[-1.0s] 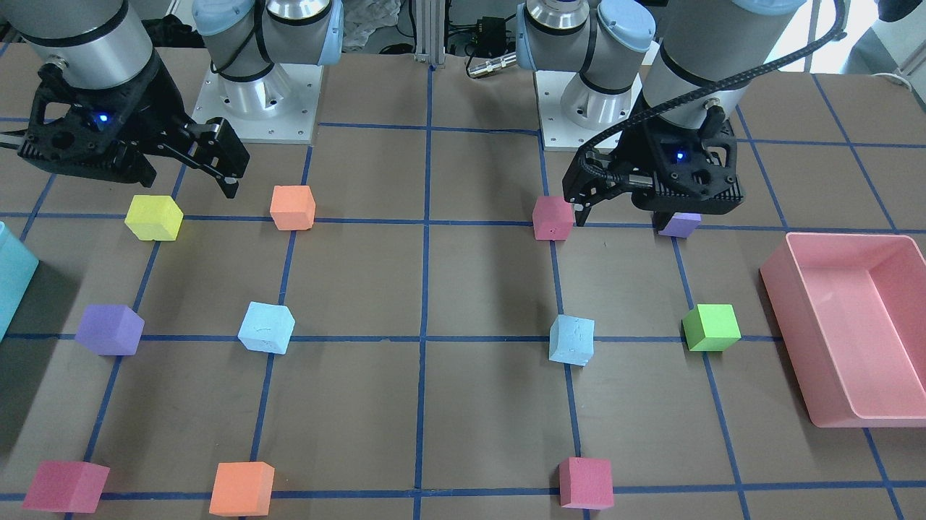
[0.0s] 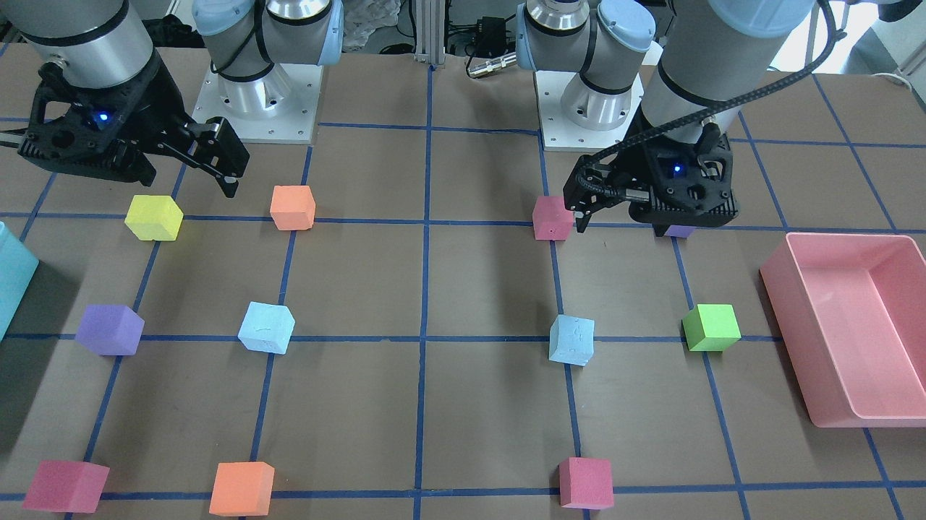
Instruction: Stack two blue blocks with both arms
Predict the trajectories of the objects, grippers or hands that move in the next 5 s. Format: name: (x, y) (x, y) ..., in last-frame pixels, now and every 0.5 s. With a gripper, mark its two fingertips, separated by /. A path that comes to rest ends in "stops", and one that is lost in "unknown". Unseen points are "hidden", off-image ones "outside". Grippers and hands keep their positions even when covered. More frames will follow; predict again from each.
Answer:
light blue block: (266, 328) (266, 328) (266, 328) (266, 328) (267, 329) (273, 339) (280, 348) (311, 356) (360, 363) (409, 370) (418, 371)
robot's left gripper: (652, 232)/(581, 229) (627, 285)/(564, 282) (599, 320)/(545, 317) (593, 335)/(541, 331) (596, 336)/(545, 334) (598, 339)/(547, 336) (597, 342)/(546, 340) (592, 343)/(550, 341) (585, 345)/(556, 343) (586, 344)/(556, 343) (591, 339)/(559, 338)
robot's right gripper: (232, 193)/(156, 182) (232, 195)/(156, 184) (243, 252)/(173, 242) (268, 319)/(208, 310) (288, 323)/(234, 315) (288, 329)/(241, 321) (281, 340)/(248, 335) (351, 358)/(316, 355) (427, 372)/(394, 373) (435, 371)/(403, 372) (434, 364)/(403, 365)

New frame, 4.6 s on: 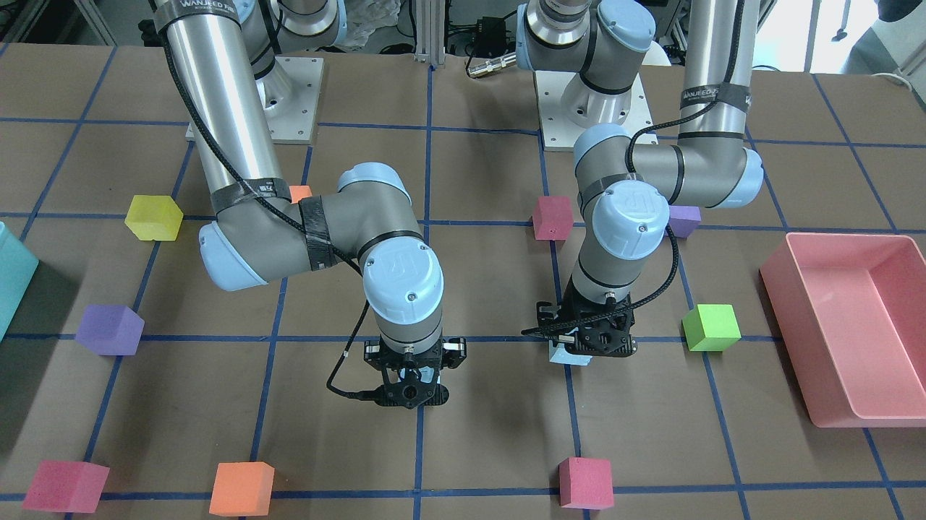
light blue block: (572, 339) (576, 340) (581, 341) (575, 345) (534, 352) (486, 356) (447, 356) (420, 357) stops
robot's left gripper: (586, 344)/(556, 342) (593, 339)/(561, 337) (597, 342)/(564, 341) (595, 346)/(562, 346) (558, 352)/(524, 352) (491, 358)/(456, 360) (451, 362)/(417, 364) (440, 361)/(408, 363) (443, 363)/(402, 366) (451, 357)/(390, 360) (564, 300)/(493, 294)
robot's right gripper: (435, 370)/(403, 371) (434, 364)/(403, 364) (441, 365)/(394, 365) (422, 367)/(363, 365) (316, 327)/(249, 317) (278, 268)/(207, 256) (272, 256)/(199, 248) (264, 252)/(189, 248) (245, 241)/(171, 235) (244, 224)/(169, 217) (249, 211)/(177, 205)

